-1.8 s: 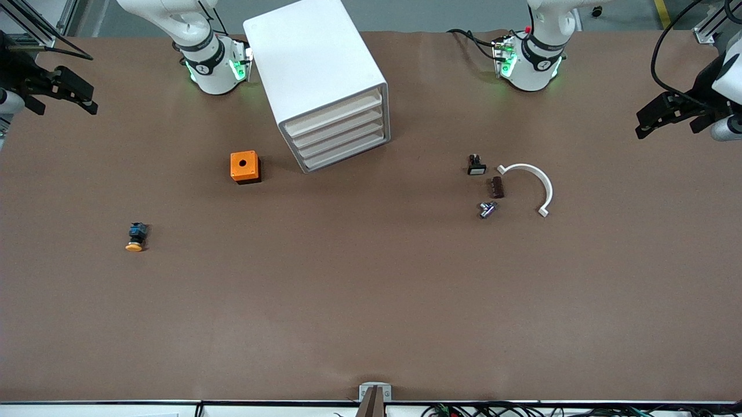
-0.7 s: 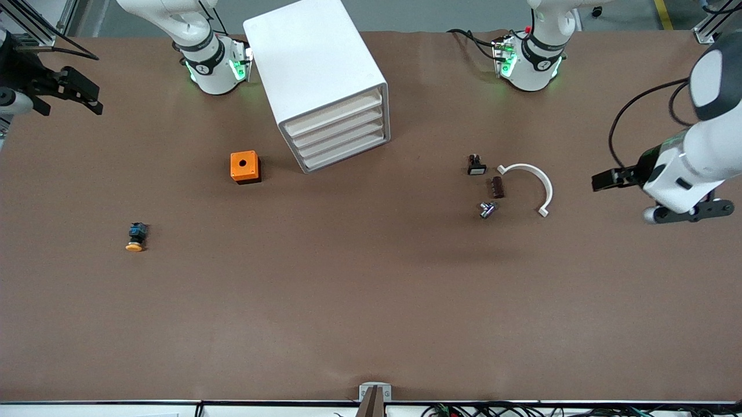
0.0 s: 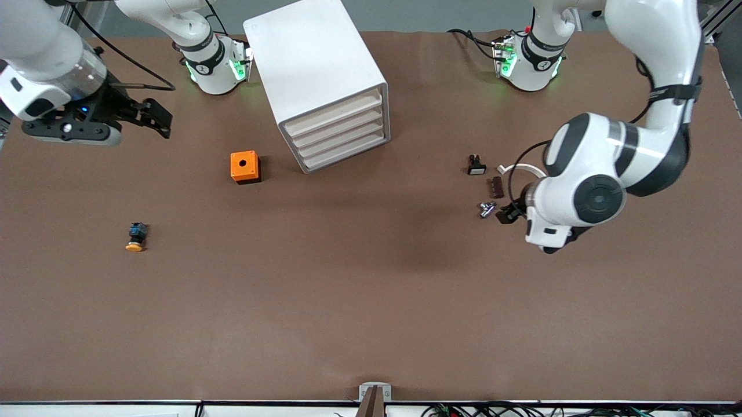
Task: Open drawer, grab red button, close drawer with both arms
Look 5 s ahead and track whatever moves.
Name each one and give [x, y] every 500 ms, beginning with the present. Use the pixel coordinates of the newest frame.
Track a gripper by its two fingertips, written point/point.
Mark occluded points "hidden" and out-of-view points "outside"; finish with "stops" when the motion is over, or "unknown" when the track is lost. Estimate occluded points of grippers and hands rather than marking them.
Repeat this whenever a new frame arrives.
white drawer: [318, 78] [318, 78] [318, 78] [318, 78] [318, 78] [318, 78] [319, 80] [320, 82] [334, 110] [344, 131] [348, 143]
red push button: hidden hidden hidden hidden hidden hidden hidden hidden [339, 138] [347, 156] [350, 170]
robot's left gripper: [505, 210]/[535, 189] [458, 201]/[475, 172] [409, 182]/[417, 152] [382, 163]/[384, 134] [370, 155]/[364, 130] [360, 142]/[355, 126] [353, 129]/[349, 115] [352, 122]/[351, 120] [363, 144]/[363, 141] [374, 163]/[373, 161] [382, 184]/[381, 172]
robot's right gripper: [121, 131]/[166, 134] [143, 136]/[188, 140] [142, 137]/[186, 141] [143, 137]/[184, 142] [145, 139]/[187, 144] [149, 142]/[191, 147] [150, 143]/[191, 148] [151, 143]/[192, 148] [172, 134]/[211, 145] [257, 110]/[293, 127] [321, 131]/[349, 152]

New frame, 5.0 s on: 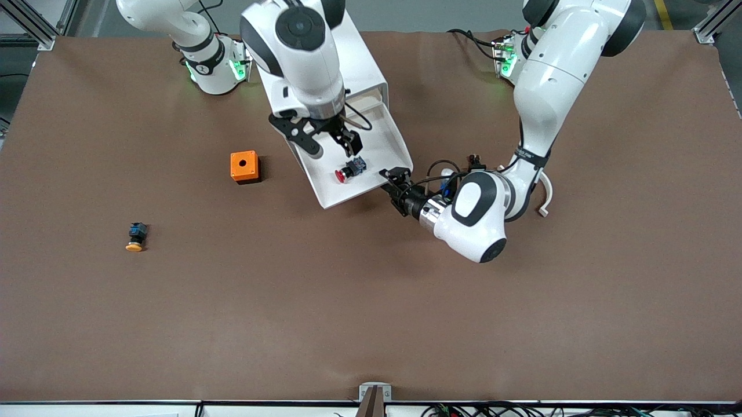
white drawer: [348, 144] [348, 144] [348, 144] [348, 144] [348, 144] [348, 144] [348, 144] [348, 143] [342, 132] [334, 116] [322, 89]
red push button: [350, 170] [350, 170] [350, 170] [350, 170] [350, 169] [333, 173] [264, 195] [188, 229] [173, 240] [163, 249] [171, 248]
robot's left gripper: [382, 184]/[381, 172] [396, 208]/[394, 180] [438, 226]/[437, 197] [483, 240]/[481, 208] [519, 240]/[524, 202] [509, 230]/[528, 197] [457, 225]/[483, 201] [400, 206]/[428, 192] [376, 188]/[405, 177] [361, 167]/[391, 159] [353, 145]/[381, 138]
robot's right gripper: [321, 132]/[349, 153] [331, 157]/[355, 181] [335, 160]/[357, 184] [344, 157]/[365, 179] [350, 164]/[361, 175] [341, 159]/[351, 172] [262, 182]/[278, 191] [184, 222]/[201, 226] [163, 235]/[179, 236] [157, 248]/[172, 247] [166, 245]/[180, 245]

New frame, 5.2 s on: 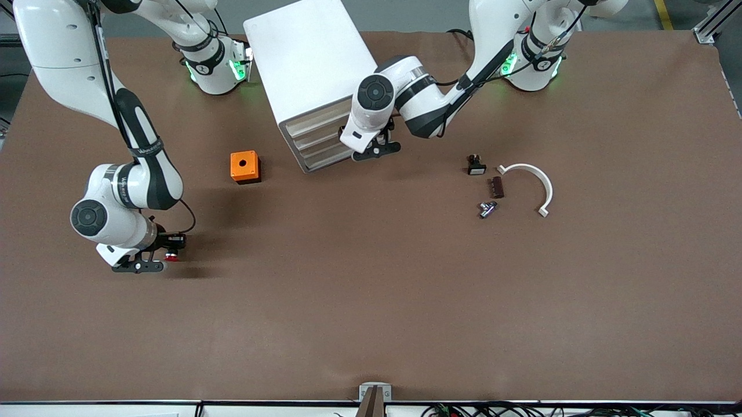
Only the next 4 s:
robot's left gripper: [350, 138]/[378, 131] [350, 137]/[378, 129] [386, 187]/[414, 176] [452, 240]/[480, 223] [530, 254]/[560, 233] [579, 241]/[614, 220] [614, 193]/[652, 174] [637, 143]/[685, 132] [633, 129]/[681, 121]
robot's right gripper: [166, 245]/[181, 244] [162, 246]/[183, 245] [146, 241]/[177, 241] [133, 233]/[165, 234] [104, 204]/[139, 201] [64, 164]/[104, 159] [46, 112]/[93, 110] [39, 108]/[87, 106] [38, 107]/[86, 106]

